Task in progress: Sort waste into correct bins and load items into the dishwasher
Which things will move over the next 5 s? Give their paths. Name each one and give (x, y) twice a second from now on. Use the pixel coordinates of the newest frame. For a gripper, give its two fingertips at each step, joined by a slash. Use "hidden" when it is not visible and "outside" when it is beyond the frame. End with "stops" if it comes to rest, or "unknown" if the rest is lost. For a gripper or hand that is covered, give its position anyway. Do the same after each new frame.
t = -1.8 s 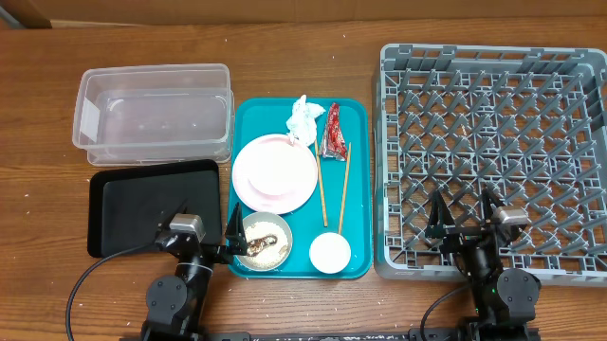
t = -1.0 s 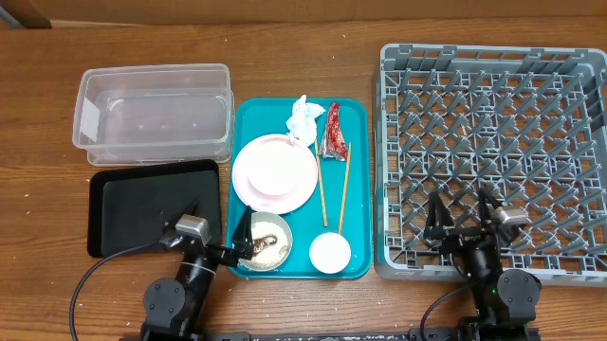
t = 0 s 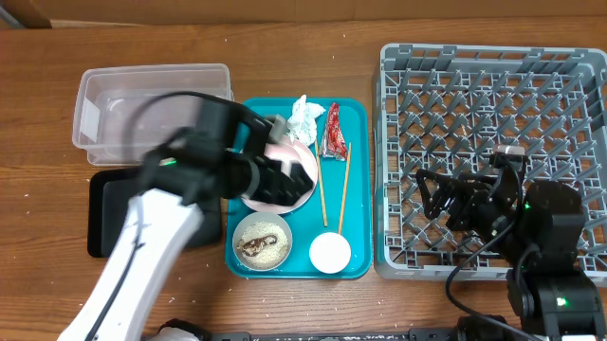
white cup: (330, 253) (327, 244) (325, 217) (332, 167) (336, 160) (366, 176) (403, 196) (439, 216) (434, 213) stops
robot's left gripper: (278, 184)/(314, 190) (300, 230)/(325, 241) (308, 212)/(308, 212) (308, 161)/(308, 161) (318, 163)/(318, 163) (323, 167)/(324, 166) (294, 174)/(313, 160) (277, 167)/(301, 155) (268, 179)/(297, 166) (257, 185)/(302, 186) (282, 241)/(310, 243)
robot's right gripper: (418, 173)/(459, 173) (414, 176)/(454, 180) (411, 178)/(449, 181) (373, 183)/(391, 167) (340, 184)/(350, 161) (340, 180)/(348, 160) (385, 174)/(400, 171) (439, 219)/(467, 233) (426, 197)/(464, 213) (389, 158)/(414, 162) (388, 163)/(413, 167)

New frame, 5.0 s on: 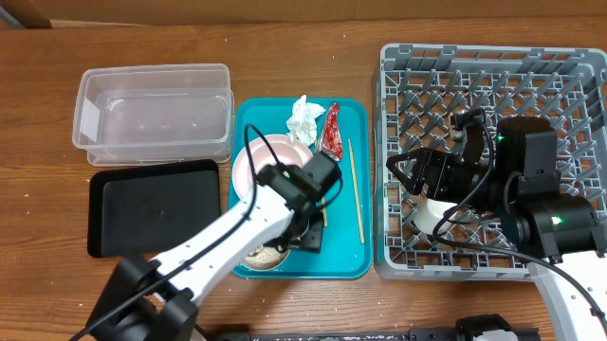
grey bowl: (262, 242) (239, 224) (216, 206) (198, 190) (194, 186) (190, 183) (193, 184) (215, 172) (266, 157) (297, 174) (286, 215)
brown food scrap: (259, 245) (234, 230) (208, 214) (188, 202) (172, 210) (172, 210) (172, 210) (172, 210) hidden hidden (172, 210)
white rice: (263, 243) (238, 229) (213, 215) (191, 206) (188, 213) stops
robot's left gripper: (282, 241)/(310, 243) (287, 241)/(287, 241) (273, 215)/(274, 214) (207, 178)/(207, 178) (188, 174)/(188, 174) (184, 174)/(184, 174) (181, 171)/(181, 171) (203, 171)/(203, 171) (299, 138)/(299, 138) (327, 178)/(327, 178) (311, 232)/(312, 232)
robot's right gripper: (388, 163)/(413, 167) (388, 165)/(413, 170) (389, 167)/(415, 171) (389, 167)/(415, 172) (389, 169)/(415, 174) (389, 169)/(415, 174) (389, 169)/(415, 175) (389, 169)/(416, 174) (393, 160)/(420, 170) (396, 164)/(424, 177) (399, 169)/(428, 183)

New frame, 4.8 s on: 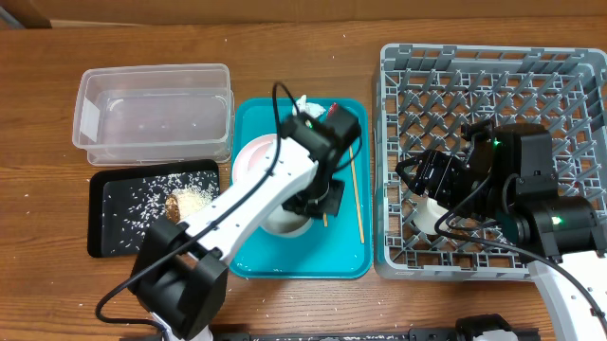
grey bowl: (286, 210) (286, 221) (286, 232) stops
crumpled white napkin: (303, 120) (303, 120) (303, 120) (305, 122) (308, 124) (304, 121) (293, 113) (247, 117) (204, 121) stops
red foil wrapper: (330, 134) (330, 134) (330, 134) (331, 134) (332, 134) (332, 134) (332, 134) (332, 134) (332, 134) (332, 134) (319, 128)
robot's left gripper: (314, 218)/(314, 218) (306, 231)/(316, 233) (304, 151)/(334, 155) (286, 115)/(314, 117) (291, 119)/(308, 121) (286, 121)/(308, 124) (294, 120)/(294, 120) (209, 104)/(209, 104) (214, 85)/(240, 76) (327, 103)/(356, 114) (333, 127)/(333, 127)

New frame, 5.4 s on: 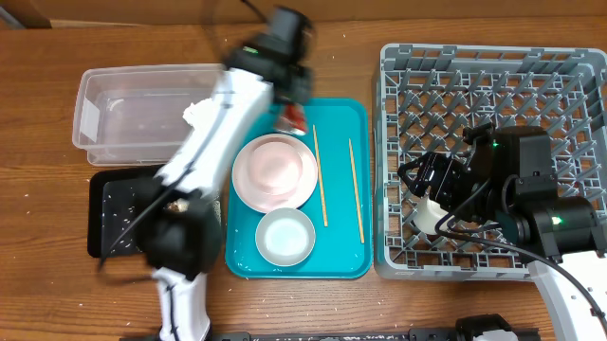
red foil wrapper: (292, 112) (197, 119) stops
robot's left gripper: (281, 86)/(281, 86) (154, 95)/(189, 83) (181, 99)/(215, 94) (138, 158)/(207, 148) (135, 161)/(204, 150) (135, 161)/(204, 150) (123, 170)/(193, 158) (135, 162)/(199, 156) (158, 201)/(212, 199) (176, 201)/(225, 200) (176, 201)/(225, 200)
robot's right gripper: (399, 172)/(431, 187) (399, 172)/(431, 187) (401, 175)/(432, 183) (389, 175)/(420, 177) (361, 185)/(398, 181) (356, 182)/(400, 176) stops

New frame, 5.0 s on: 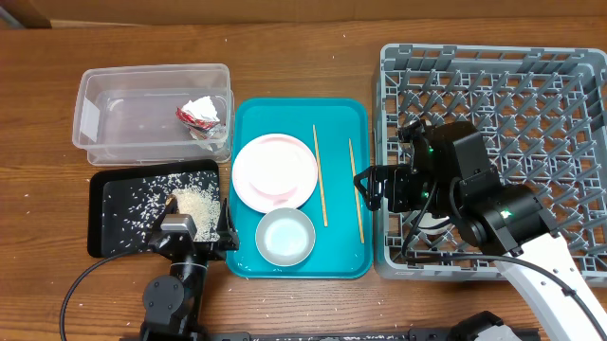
grey bowl: (285, 237) (285, 237) (285, 237) (290, 232) (330, 196) (478, 119) (498, 124) (501, 126) (496, 129) (477, 135) (453, 150)
pink plate: (274, 173) (274, 173) (274, 173) (274, 170) (275, 158) stops
robot's right gripper: (356, 182)/(400, 176) (319, 191)/(358, 180) (291, 224)/(325, 218) (314, 227)/(315, 227) (348, 195)/(348, 196) (548, 142)/(548, 142) (526, 142)/(526, 142) (517, 135)/(518, 135) (510, 135)/(510, 135) (478, 141)/(496, 140) (358, 140)/(387, 138)

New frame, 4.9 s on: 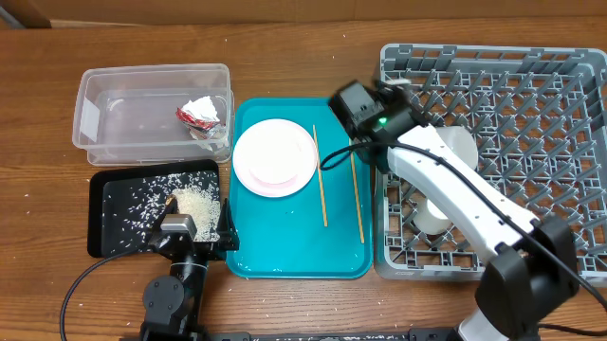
wooden chopstick: (320, 175) (320, 175) (320, 175) (355, 132) (397, 103) (393, 125) (388, 146) stops
wooden chopstick: (356, 190) (356, 190) (356, 190) (356, 190) (356, 190) (356, 190) (356, 190) (354, 192) (358, 184) (395, 135) (400, 160)
robot's right gripper: (387, 137)/(416, 135) (323, 183)/(343, 182) (324, 207)/(332, 207) (336, 194)/(336, 194) (403, 144)/(403, 144) (367, 158)/(389, 155) (334, 173)/(356, 166) (349, 184)/(354, 182) (347, 174)/(347, 174) (398, 123)/(400, 123) (332, 130)/(352, 129)

